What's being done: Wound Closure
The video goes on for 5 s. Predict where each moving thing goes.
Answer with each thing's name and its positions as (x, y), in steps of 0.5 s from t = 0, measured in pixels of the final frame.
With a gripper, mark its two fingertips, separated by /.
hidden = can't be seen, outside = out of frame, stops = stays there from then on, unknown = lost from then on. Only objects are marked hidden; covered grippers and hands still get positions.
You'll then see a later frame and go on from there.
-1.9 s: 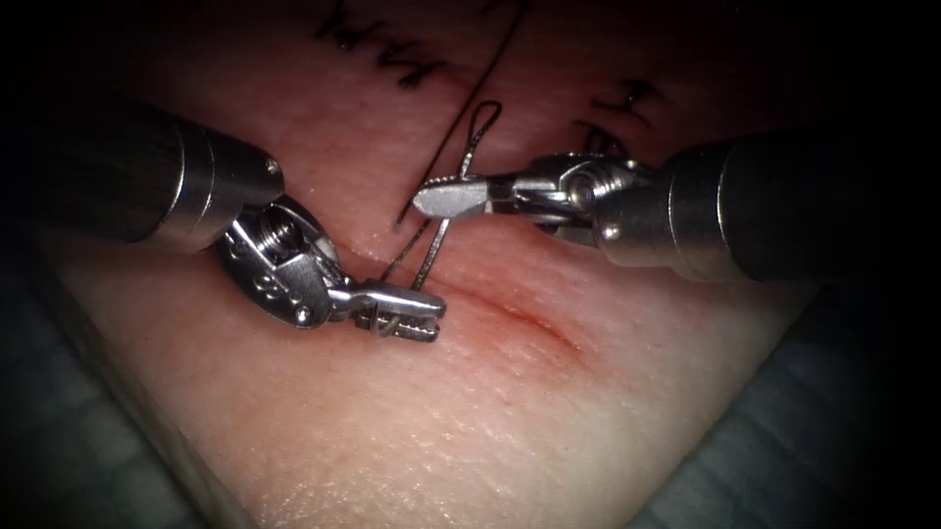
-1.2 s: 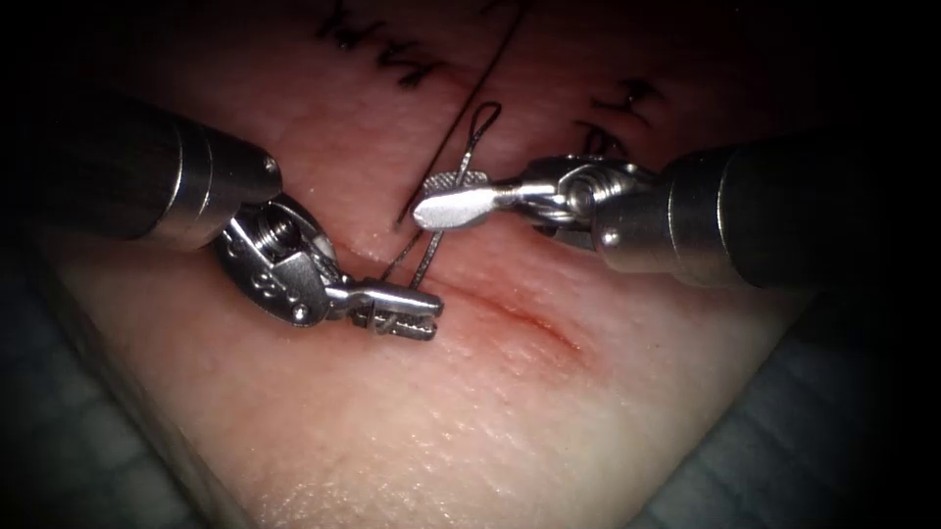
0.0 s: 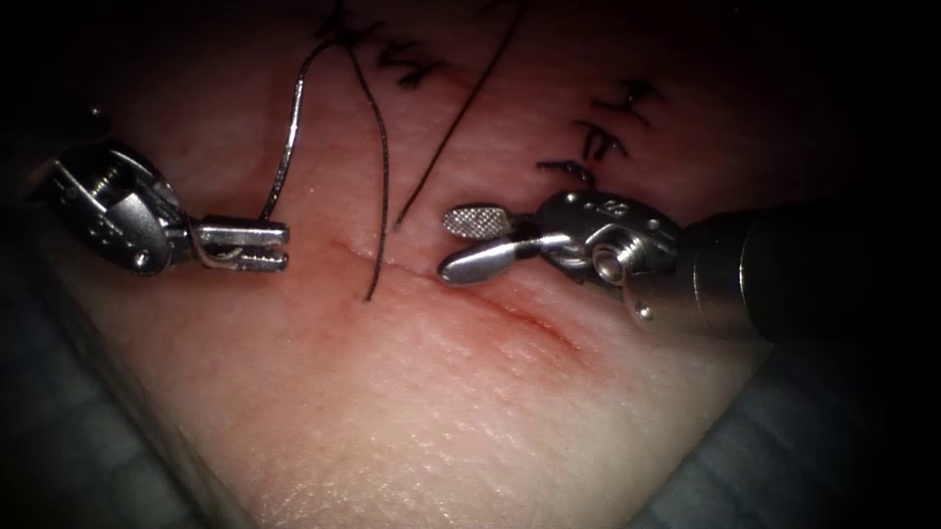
curved suture needle: (284, 170) (213, 144) (203, 138) (202, 137) (201, 135) (205, 146) (204, 166) (196, 186) (153, 177) (99, 148) (53, 117)
black suture thread: (388, 138) (360, 132) (357, 129) (356, 126) (354, 123) (348, 142) (329, 186) (308, 224) (304, 226) (304, 210) (294, 191)
left gripper: (288, 234)/(287, 262) (221, 204)/(221, 234) (210, 200)/(213, 231) (209, 199)/(212, 231) (207, 198)/(210, 231) (211, 211)/(215, 242) (210, 230)/(213, 260) (201, 250)/(204, 279) (158, 236)/(163, 265) (104, 197)/(110, 225) (56, 165)/(63, 191)
right gripper: (444, 220)/(440, 272) (435, 245)/(429, 310) (401, 259)/(391, 320) (378, 272)/(371, 309) (354, 285)/(351, 297) (328, 315)/(325, 327) (266, 382)/(262, 395) (209, 439)/(205, 453) (255, 386)/(245, 437) (358, 323)/(349, 402) (412, 292)/(411, 372)

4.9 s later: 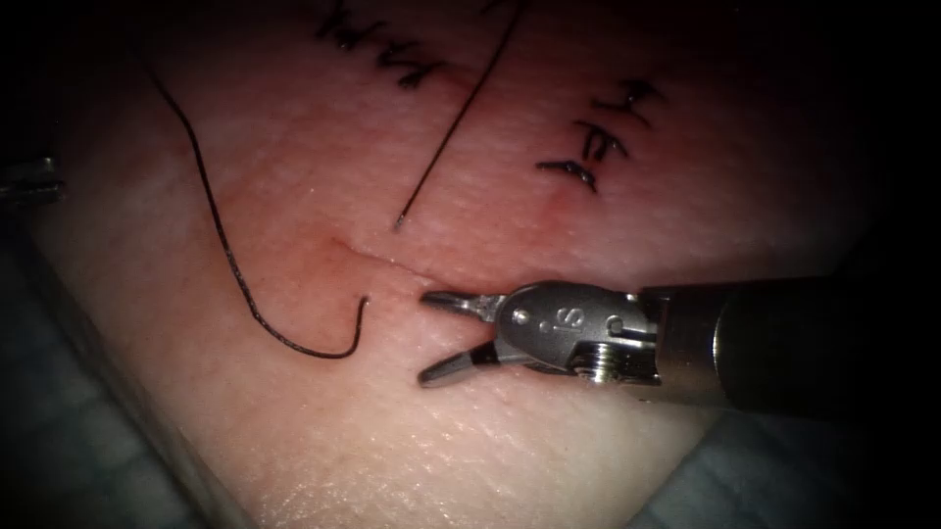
curved suture needle: (53, 118) (52, 113) (57, 113) (65, 115) (119, 131) (143, 144) (138, 139) (134, 135) (119, 130) (108, 124) (110, 126)
black suture thread: (294, 191) (294, 191) (292, 171) (291, 161) (301, 182) (281, 235) (286, 248) (291, 260) (276, 269) (256, 270) (250, 264)
left gripper: (56, 166)/(63, 193) (55, 160)/(62, 186) (59, 161)/(67, 186) (66, 164)/(75, 189) (128, 176)/(135, 203) (154, 185)/(162, 213) (149, 180)/(157, 208) (144, 175)/(152, 203) (129, 169)/(137, 196) (118, 164)/(126, 192) (119, 166)/(126, 193)
right gripper: (421, 298)/(419, 379) (379, 268)/(380, 345) (349, 283)/(350, 319) (336, 303)/(336, 317) (315, 361)/(315, 376) (254, 451)/(254, 466) (282, 444)/(289, 487) (309, 436)/(324, 508) (362, 389)/(378, 476) (376, 301)/(386, 381) (348, 287)/(353, 326)

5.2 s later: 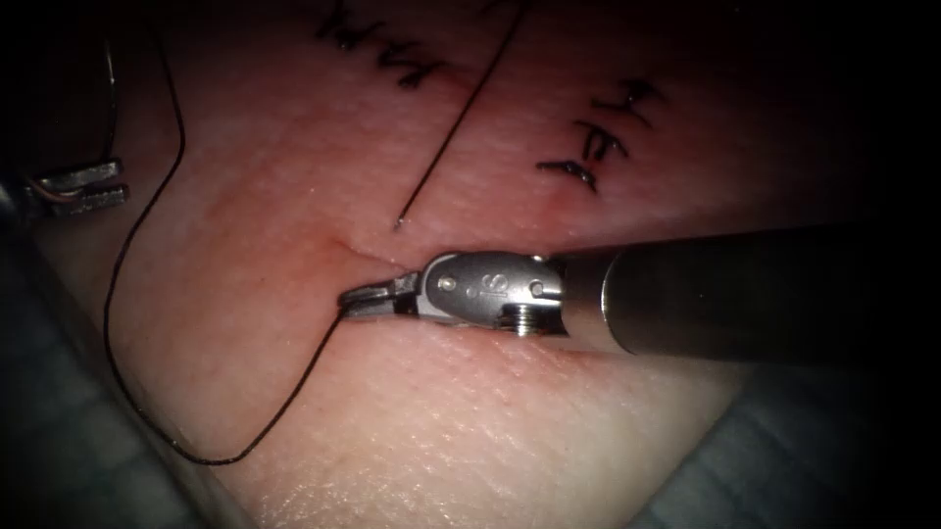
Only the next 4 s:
curved suture needle: (110, 128) (121, 126) (126, 125) (128, 126) (130, 126) (132, 126) (134, 126) (137, 128) (140, 132)
black suture thread: (247, 260) (232, 265) (226, 270) (226, 274) (227, 279) (227, 284) (228, 290) stops
left gripper: (119, 168)/(126, 194) (132, 165)/(138, 193) (138, 165)/(144, 193) (139, 166)/(146, 194) (141, 166)/(148, 194) (144, 166)/(151, 193) (147, 166)/(153, 193) stops
right gripper: (340, 298)/(343, 312) (337, 348)/(339, 361) (318, 411)/(321, 421) (290, 483)/(293, 487) (293, 499)/(298, 512) (343, 431)/(353, 473) (392, 362)/(407, 434) (392, 322)/(404, 383) (358, 300)/(363, 322)

